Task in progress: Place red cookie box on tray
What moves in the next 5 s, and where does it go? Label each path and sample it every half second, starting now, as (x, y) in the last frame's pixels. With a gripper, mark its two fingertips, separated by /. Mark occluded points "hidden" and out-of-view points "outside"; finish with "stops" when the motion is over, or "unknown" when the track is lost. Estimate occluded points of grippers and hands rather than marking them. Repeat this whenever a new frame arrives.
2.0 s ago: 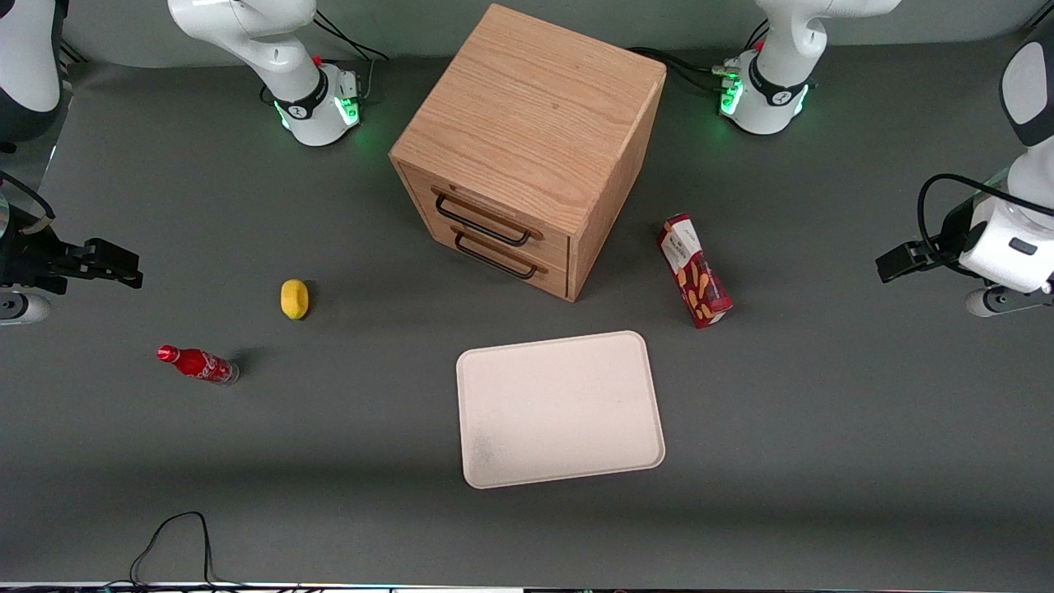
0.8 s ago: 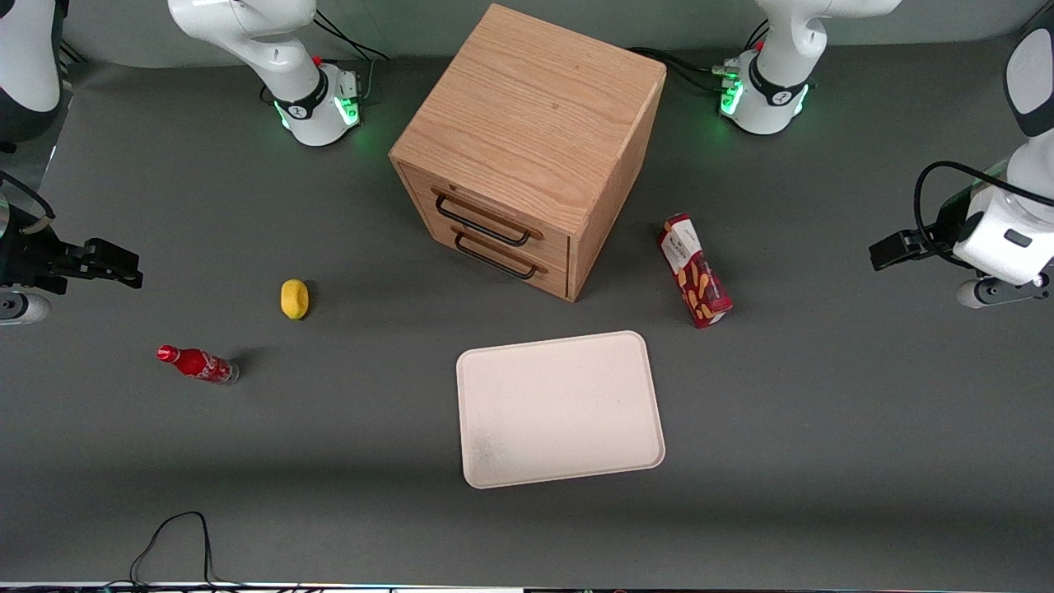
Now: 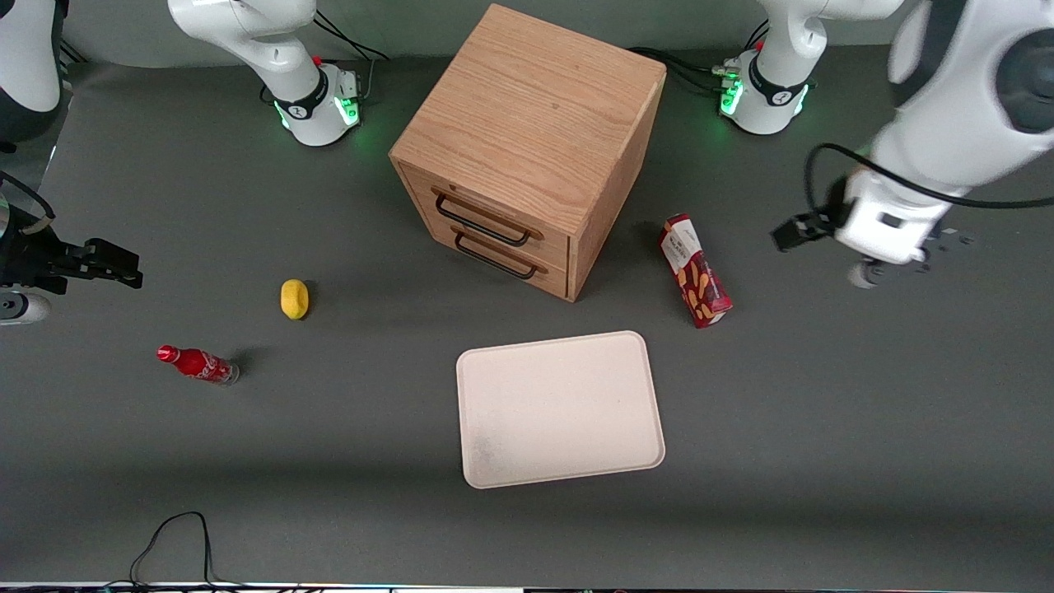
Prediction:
red cookie box: (695, 270) (695, 270) (695, 270) (695, 270) (695, 270) (695, 270) (695, 270) (694, 271) (699, 265) (747, 240) (776, 236)
gripper: (779, 244)/(837, 222) (745, 228)/(800, 200) (729, 240)/(777, 213) (679, 251)/(722, 232) (672, 268)/(714, 254) (670, 274)/(710, 262) (674, 273)/(708, 264) (689, 271)/(693, 270) (698, 264)/(700, 264) (751, 233)/(753, 233) (779, 234)/(781, 234)

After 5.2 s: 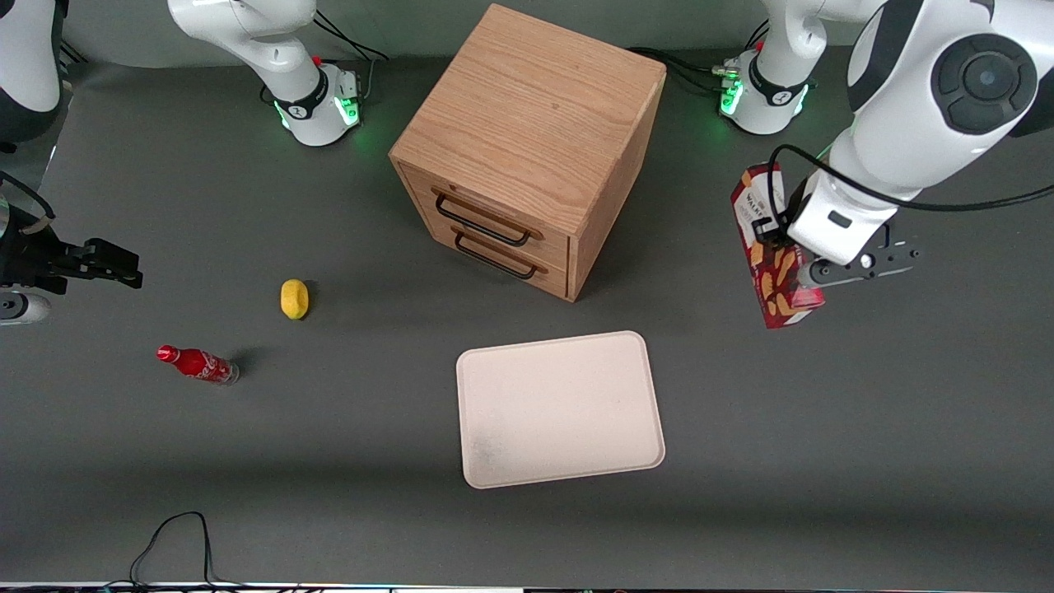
red cookie box: (776, 245) (690, 304) (611, 360) (616, 374) (626, 384) (632, 390) stops
gripper: (774, 246)/(777, 246) (685, 307)/(687, 307) (608, 361)/(609, 361) (615, 376)/(617, 376) (621, 386)/(623, 385) (630, 391)/(634, 390) (615, 394)/(649, 388) (609, 395)/(655, 387) (626, 370)/(675, 361) (685, 297)/(742, 289) (808, 258)/(869, 244)

